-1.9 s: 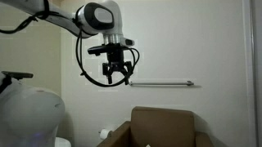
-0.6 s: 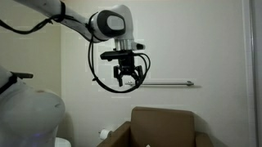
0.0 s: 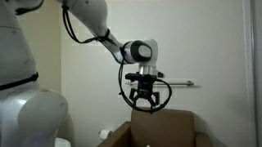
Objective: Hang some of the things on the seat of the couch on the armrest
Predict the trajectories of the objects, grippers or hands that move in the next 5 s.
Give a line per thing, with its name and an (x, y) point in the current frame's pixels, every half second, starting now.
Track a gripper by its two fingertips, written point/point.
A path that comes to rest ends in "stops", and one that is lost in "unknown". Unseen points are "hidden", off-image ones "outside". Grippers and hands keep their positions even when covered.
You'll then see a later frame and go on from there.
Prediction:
gripper: (150, 113)/(135, 109) (154, 114)/(138, 110) (154, 122)/(138, 118) (152, 142)/(137, 140) outside outside outside outside outside outside outside

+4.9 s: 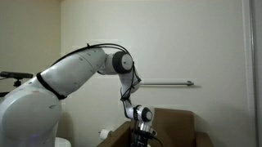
pale green towel: hidden (148, 143) (151, 139) (155, 131) (161, 115) (160, 111) (165, 104) (188, 92) (202, 94) (215, 97) (230, 98)
gripper: outside (140, 145)/(139, 145) (140, 145)/(139, 145) (153, 120)/(152, 120) (159, 87)/(158, 87) (158, 70)/(157, 70) (161, 68)/(160, 69) (187, 55)/(186, 56) (204, 67)/(203, 67) (208, 67)/(207, 67) (225, 66)/(224, 66)

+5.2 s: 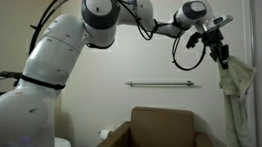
pale green towel: (236, 98) (231, 99) (240, 102) (247, 100) (248, 107) (237, 115) (210, 124) (194, 134) (184, 137) (188, 141) hidden
gripper: (227, 68)/(226, 69) (226, 70)/(225, 70) (234, 75)/(234, 75) (242, 72)/(242, 72) (243, 87)/(242, 87) (227, 101)/(227, 102) (203, 111)/(202, 111) (189, 128)/(188, 128) (176, 130)/(175, 130) (186, 140)/(185, 140) (214, 143)/outside

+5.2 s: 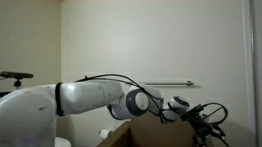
gripper: (227, 145)/outside outside outside/(253, 145) (258, 107)/(229, 106) (225, 93)/(205, 90) (210, 97)/(192, 95) (211, 99)/(193, 97) (195, 130)/(179, 124) outside outside outside

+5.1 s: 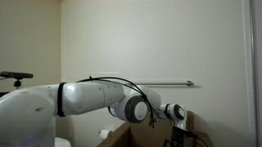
white cloth: hidden hidden hidden hidden hidden hidden hidden hidden (147, 142) (156, 139) (152, 142)
gripper: outside outside outside outside outside outside outside outside outside (162, 140)/(160, 141) outside

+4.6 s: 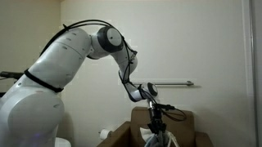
grey cloth: (157, 140) (157, 145) (168, 144) hidden hidden hidden hidden (160, 142) (159, 137) (158, 137) (159, 140)
white cloth: (157, 138) (150, 143) (161, 141) (153, 145) (168, 145) hidden hidden hidden hidden hidden hidden
gripper: (162, 142)/(160, 142) outside outside outside outside outside outside (164, 145)/(163, 145) (158, 130)/(157, 130) (160, 125)/(159, 125) (159, 143)/(158, 143)

